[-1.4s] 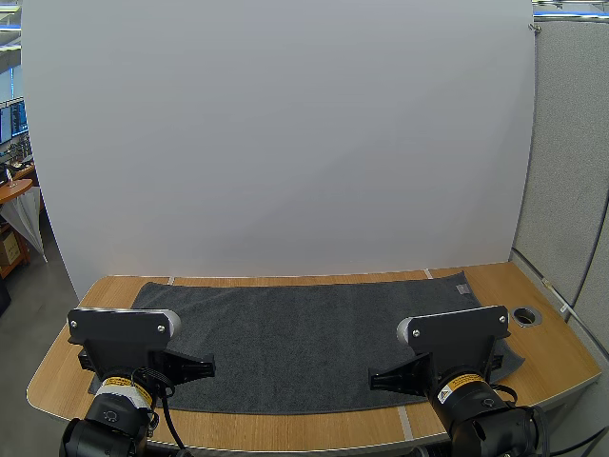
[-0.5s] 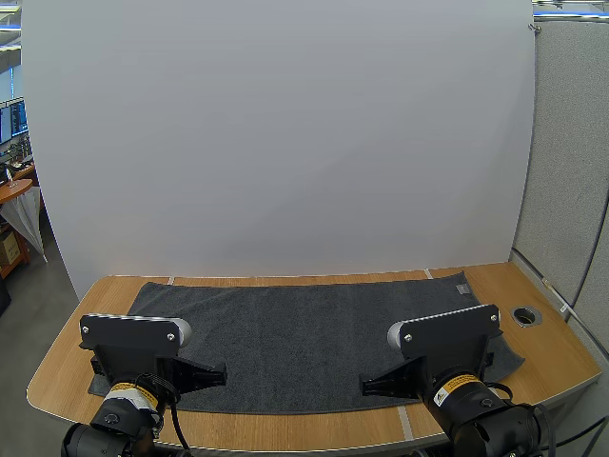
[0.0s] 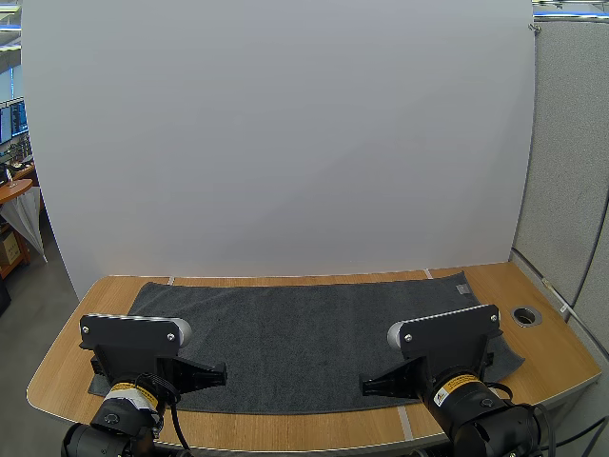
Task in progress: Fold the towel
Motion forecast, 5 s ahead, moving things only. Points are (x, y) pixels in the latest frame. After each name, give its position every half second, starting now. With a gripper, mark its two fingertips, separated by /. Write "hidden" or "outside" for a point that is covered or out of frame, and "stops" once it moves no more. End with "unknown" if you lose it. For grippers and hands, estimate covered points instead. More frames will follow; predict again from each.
left gripper: (152, 366)/(160, 366) (147, 352)/(155, 352) (142, 339)/(150, 339) (139, 331)/(147, 331) stops
right gripper: (424, 365)/(432, 364) (428, 328)/(457, 326) (432, 291)/(482, 288) (447, 254)/(527, 250) (475, 247)/(563, 248) (482, 245)/(566, 243) (438, 245)/(510, 243) (424, 244)/(481, 244) (452, 254)/(491, 255) (463, 268)/(496, 268) (459, 273)/(488, 274)

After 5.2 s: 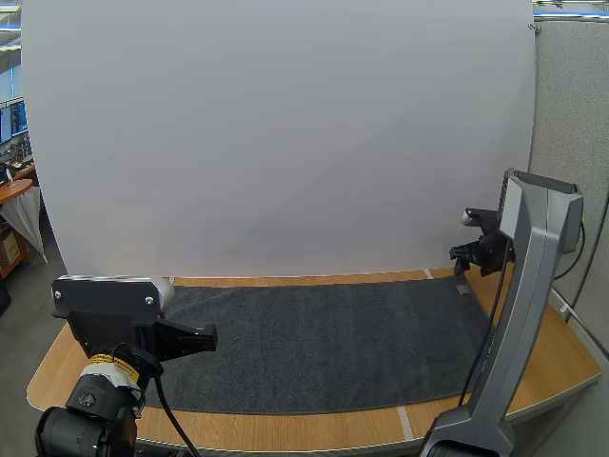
dark gray towel: (306, 345) (306, 345) (306, 345) (306, 345) (306, 345) (306, 345) (306, 344) (303, 343) (287, 342) (271, 341) (251, 341)
right gripper: (456, 275)/(483, 276) (451, 278)/(478, 280) (446, 282)/(473, 284) (443, 279)/(470, 283) (442, 277)/(469, 282) (444, 275)/(466, 279) (452, 273)/(456, 274) (437, 258)/(441, 259) (374, 245)/(379, 246) (312, 232)/(317, 234) (248, 237)/(253, 239)

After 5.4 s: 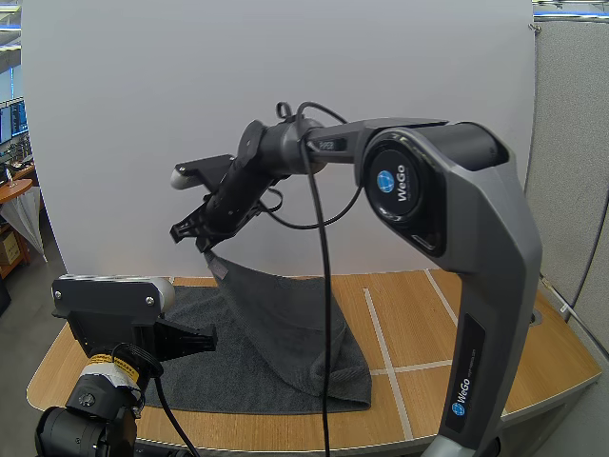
dark gray towel: (233, 343) (230, 345) (225, 345) (219, 345) (214, 345) (211, 346) stops
right gripper: (201, 250)/(206, 251) (184, 268)/(188, 268) (170, 267)/(175, 268) (157, 266)/(162, 267) (146, 268)/(151, 269) (142, 279)/(147, 280) (139, 289)/(144, 290) (135, 289)/(147, 288) (131, 288)/(149, 285) (128, 288)/(152, 282) (179, 223)/(205, 213)

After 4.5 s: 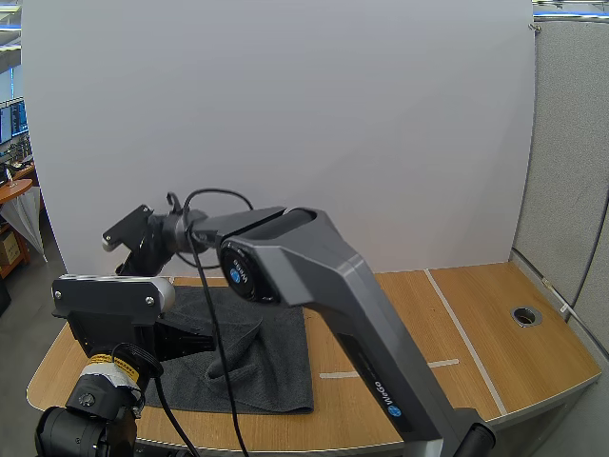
left gripper: (139, 331)/(147, 331) (139, 331)/(147, 331) (139, 331)/(147, 331) (139, 331)/(147, 331) (139, 331)/(147, 331) (139, 331)/(147, 331) (139, 331)/(147, 331) (127, 317)/(134, 318) (110, 304)/(118, 305) (133, 306)/(147, 313) (186, 277)/(224, 302)
right gripper: (128, 288)/(152, 282) (179, 223)/(205, 213) (230, 159)/(258, 145) (287, 158)/(322, 142) (337, 194)/(382, 176) (367, 210)/(430, 187) (392, 220)/(466, 193) (403, 223)/(478, 195) stops

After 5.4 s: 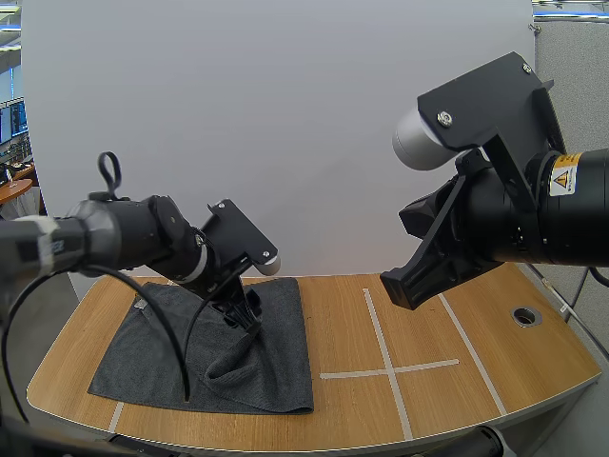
left gripper: (223, 289)/(258, 312) (234, 287)/(266, 307) (245, 284)/(274, 302) (250, 294)/(277, 310) (253, 297)/(278, 313) (254, 304)/(277, 316) (241, 309)/(260, 318) (219, 311)/(231, 317) (196, 313)/(203, 317) (159, 332)/(164, 335) (121, 352)/(125, 355)

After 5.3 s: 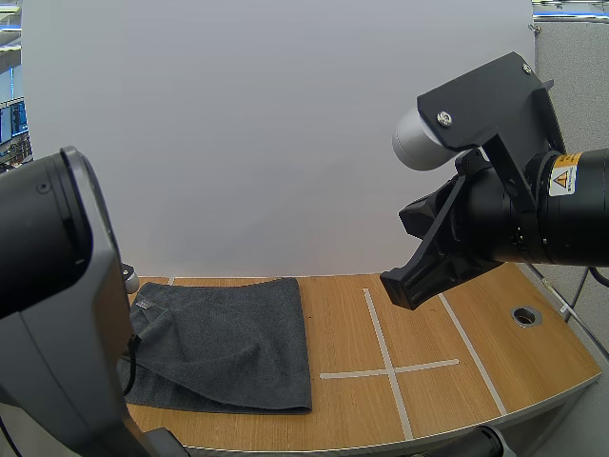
left gripper: (105, 354)/(109, 357) (90, 361)/(95, 363) (83, 370)/(88, 372) (81, 376)/(86, 378) (79, 379)/(87, 381) (73, 368)/(95, 374) (67, 358)/(103, 368) (62, 302)/(104, 311) (57, 261)/(107, 270) (57, 257)/(107, 267) (57, 255)/(107, 265)
right gripper: (404, 223)/(480, 195) (404, 223)/(480, 195) (404, 223)/(480, 195) (404, 223)/(480, 195) (404, 223)/(480, 195) (404, 223)/(480, 195) (404, 223)/(480, 195) (401, 223)/(476, 195) (383, 222)/(456, 196) (367, 222)/(436, 198) (371, 222)/(440, 199)

